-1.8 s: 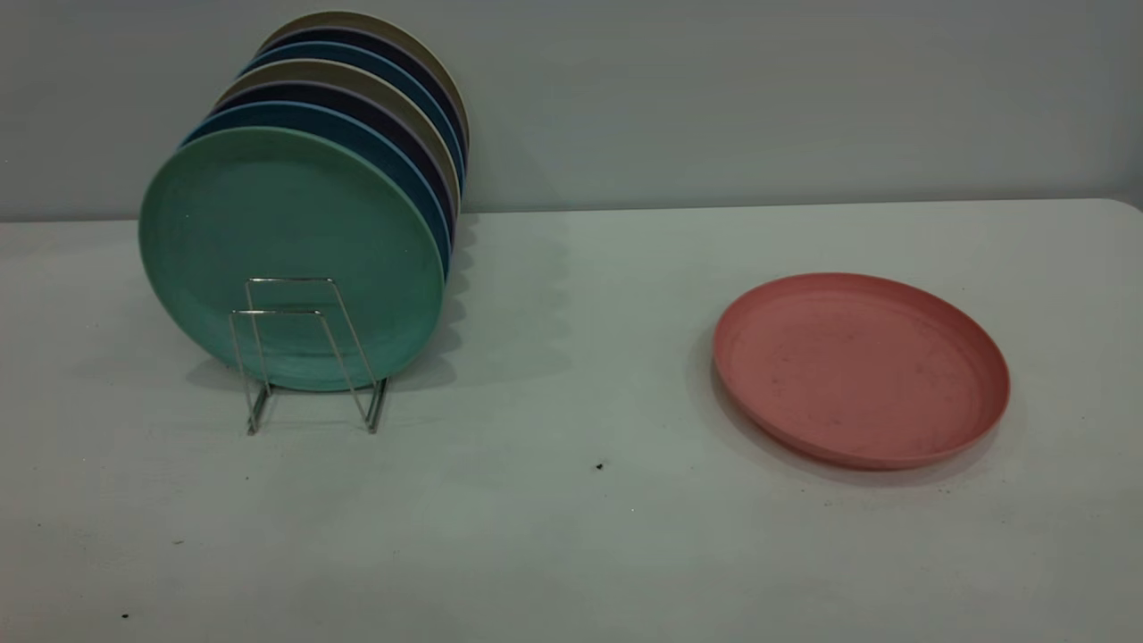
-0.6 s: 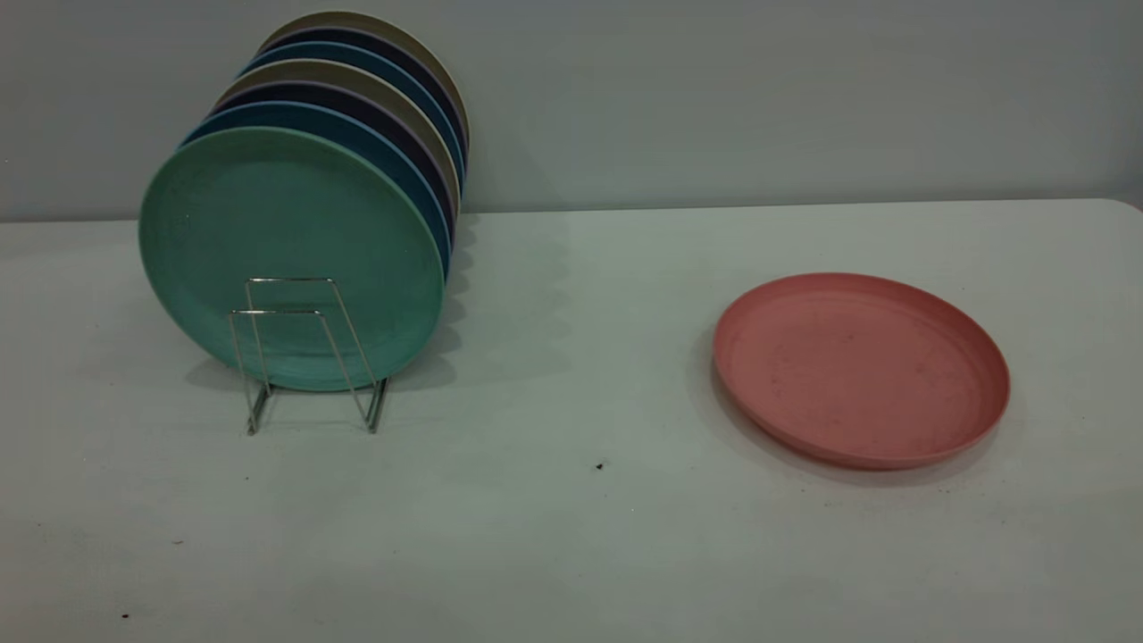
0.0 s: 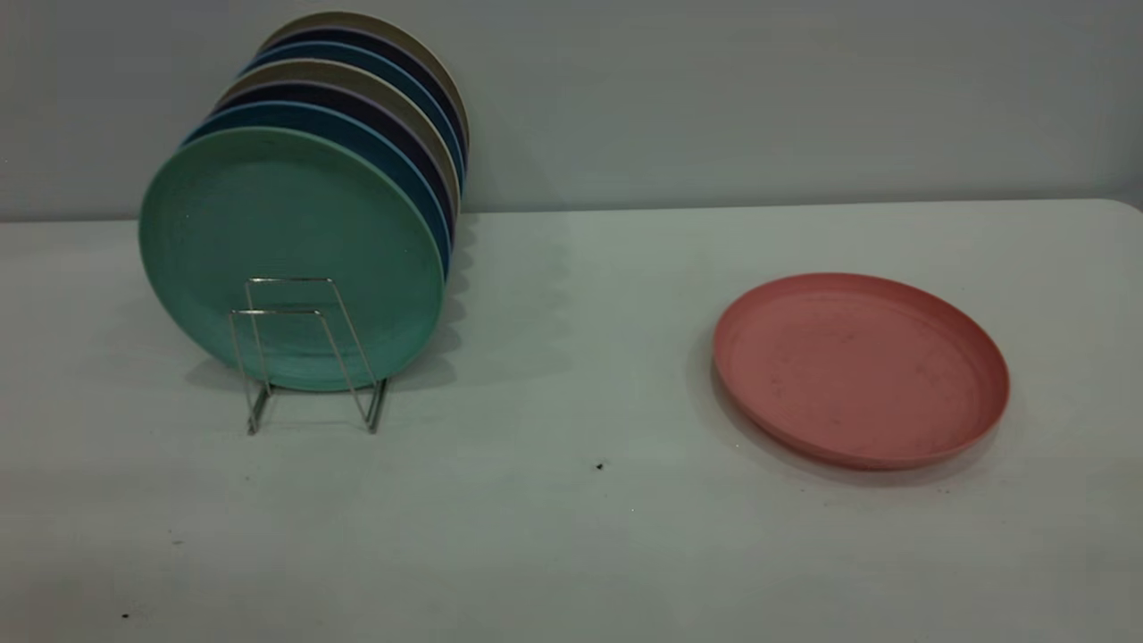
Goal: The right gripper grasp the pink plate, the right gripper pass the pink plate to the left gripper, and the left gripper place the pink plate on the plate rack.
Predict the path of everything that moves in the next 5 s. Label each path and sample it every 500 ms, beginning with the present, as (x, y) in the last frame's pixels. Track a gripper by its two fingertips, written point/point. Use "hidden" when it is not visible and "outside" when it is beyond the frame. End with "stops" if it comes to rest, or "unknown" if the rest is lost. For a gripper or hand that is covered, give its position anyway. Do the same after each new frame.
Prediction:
pink plate: (861, 370) (861, 370) (861, 370) (861, 370) (861, 370) (861, 370) (853, 370) (807, 357) (738, 336) (705, 336) (584, 274)
robot's left gripper: outside outside (25, 112)/(98, 111) (345, 139)/(400, 134) (505, 269)/(562, 280) (503, 261)/(562, 274) (506, 261)/(566, 272) (513, 274)/(576, 280) (554, 316)/(618, 305) (589, 313)/(600, 311) (556, 267)/(566, 268)
robot's right gripper: outside outside (1061, 313)/outside (989, 311)/(1051, 342) (983, 367)/(1037, 405) (966, 371)/(1017, 405) (944, 376)/(986, 411) (930, 376)/(931, 377) (820, 363)/(820, 364) (793, 362)/(799, 369) (848, 98)/(871, 153)

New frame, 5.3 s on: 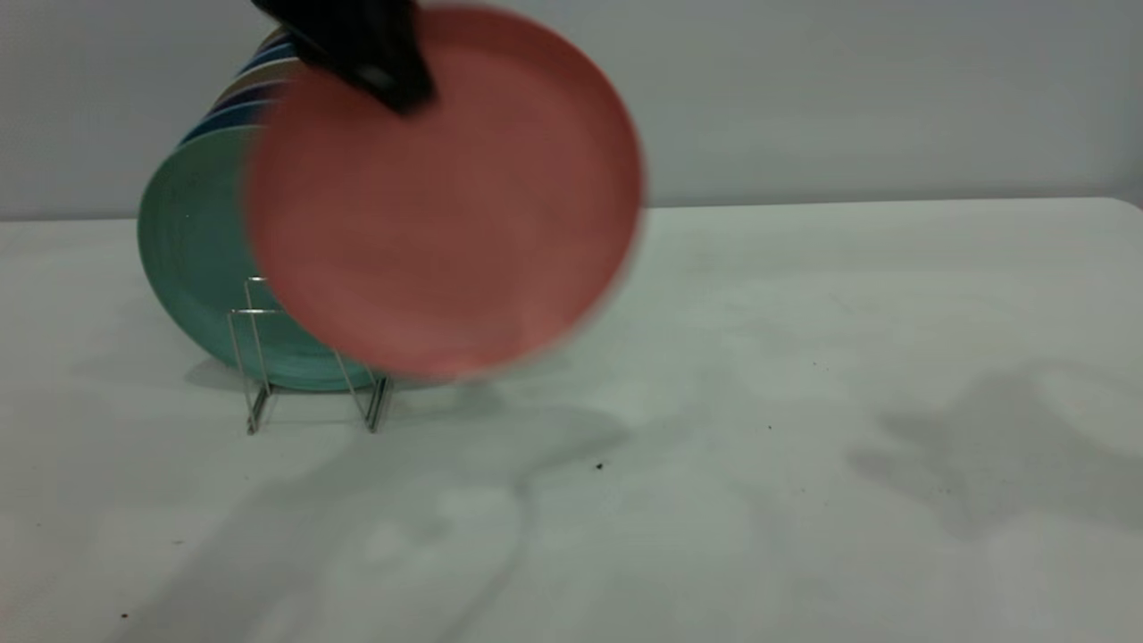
pink plate: (445, 191) (164, 68) (170, 79) (222, 130) (207, 135) (221, 168) (242, 221) (261, 272) (266, 279) (271, 286) (273, 289)
robot's left gripper: (416, 87)/(421, 97) outside outside (221, 8)/(216, 21) (208, 18)/(205, 31) (224, 59)/(221, 71) (239, 106)/(236, 118) (246, 130)/(239, 161) (218, 55)/(211, 108) outside outside

